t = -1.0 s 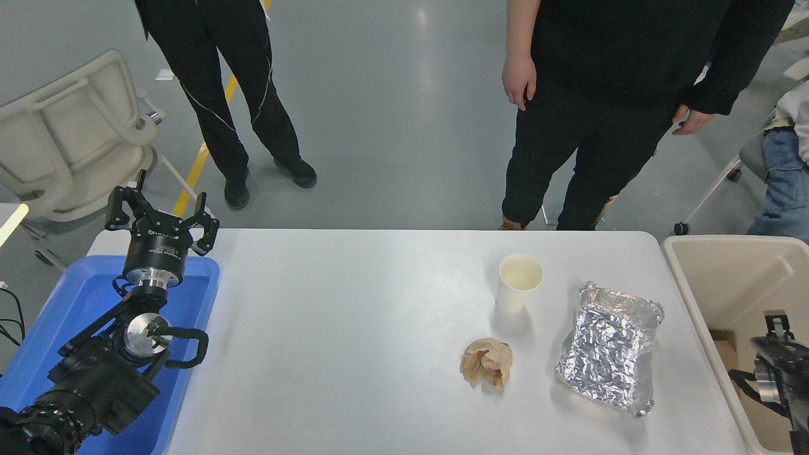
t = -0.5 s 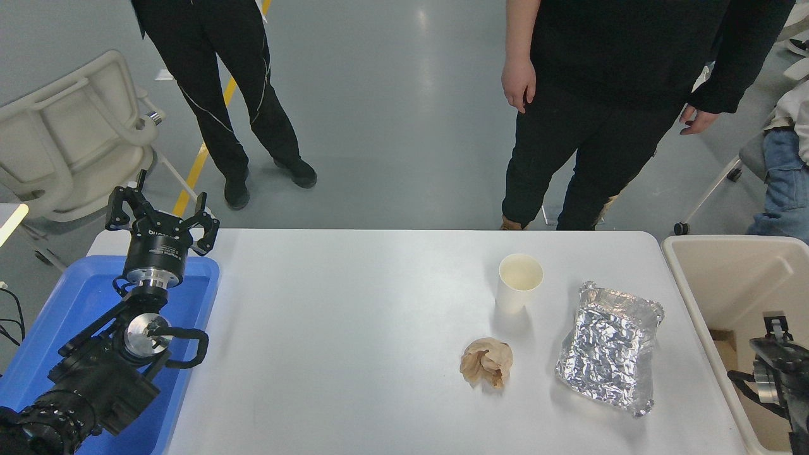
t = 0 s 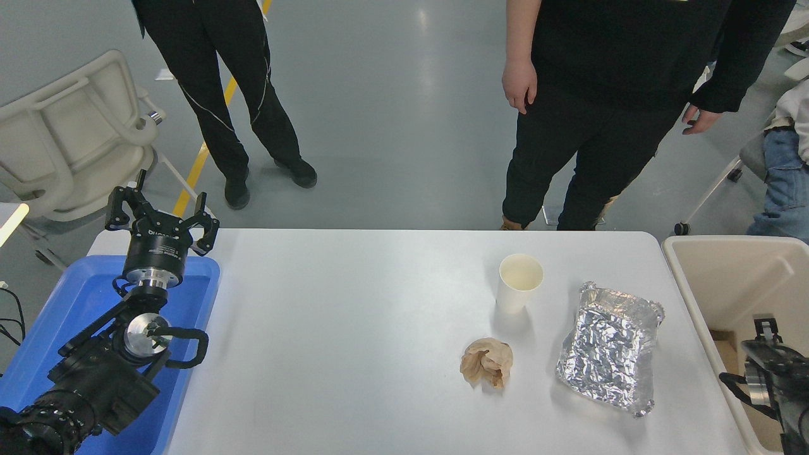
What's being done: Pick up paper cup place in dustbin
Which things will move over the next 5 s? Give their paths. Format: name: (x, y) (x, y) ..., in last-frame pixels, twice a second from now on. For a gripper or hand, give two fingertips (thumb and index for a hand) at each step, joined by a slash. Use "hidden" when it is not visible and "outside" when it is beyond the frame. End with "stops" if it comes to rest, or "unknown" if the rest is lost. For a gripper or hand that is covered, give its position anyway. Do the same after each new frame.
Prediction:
human hand on the left: (532, 102)/(525, 112) (532, 97)/(525, 107) (542, 80)/(534, 89) (508, 70)/(502, 80) (514, 75)/(511, 85) stops
human hand on the right: (685, 120)/(684, 133) (684, 120)/(683, 134) (680, 82)/(685, 91) (645, 81)/(652, 88) (659, 81)/(662, 90) stops
robot's right gripper: (768, 335)/(779, 387) (769, 342)/(780, 394) (771, 343)/(783, 395) (803, 317)/outside outside (735, 123)/(780, 164) (620, 158)/(680, 183) (571, 201)/(641, 214) (552, 214)/(623, 225) (548, 234)/(614, 246) (546, 253)/(601, 264)

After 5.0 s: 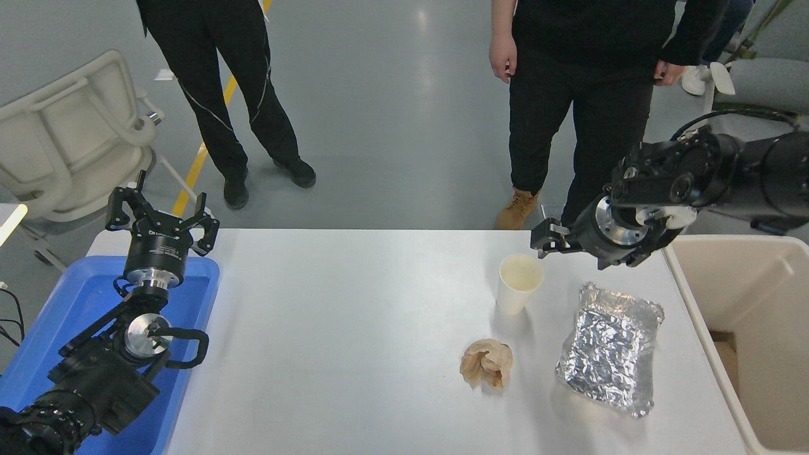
white paper cup: (518, 283) (518, 283) (518, 284) (526, 270) (559, 230) (672, 192) (769, 241) (796, 324) (791, 358) (791, 361) hidden
robot's right gripper: (546, 253)/(601, 264) (528, 266)/(576, 279) (540, 285)/(548, 287) (535, 285)/(535, 285) (567, 236)/(567, 236) (691, 194)/(691, 194) (806, 254)/(806, 254) outside outside (804, 367)/outside (805, 325)/outside

